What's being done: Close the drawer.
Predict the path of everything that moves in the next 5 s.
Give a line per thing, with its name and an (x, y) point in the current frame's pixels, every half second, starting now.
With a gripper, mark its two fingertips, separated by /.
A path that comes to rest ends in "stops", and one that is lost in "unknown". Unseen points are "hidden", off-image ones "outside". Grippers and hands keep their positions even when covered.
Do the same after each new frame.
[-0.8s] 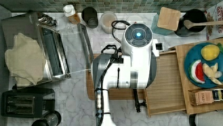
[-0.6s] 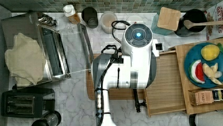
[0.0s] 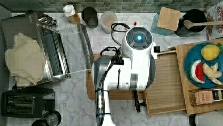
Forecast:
wooden drawer with black handle: (162, 83) (162, 83) (162, 83) (162, 83) (162, 83) (162, 83) (166, 82) (173, 81) (181, 80) (194, 78) (197, 78)
gripper: (130, 63)/(127, 61) (126, 72)/(123, 71) (124, 69)/(121, 70) (126, 79)/(123, 79) (125, 90)/(122, 90) (127, 90)/(124, 90) (137, 88)/(134, 88) (141, 87)/(138, 87) (154, 85)/(151, 85) (169, 84)/(166, 84) (170, 83)/(168, 83)

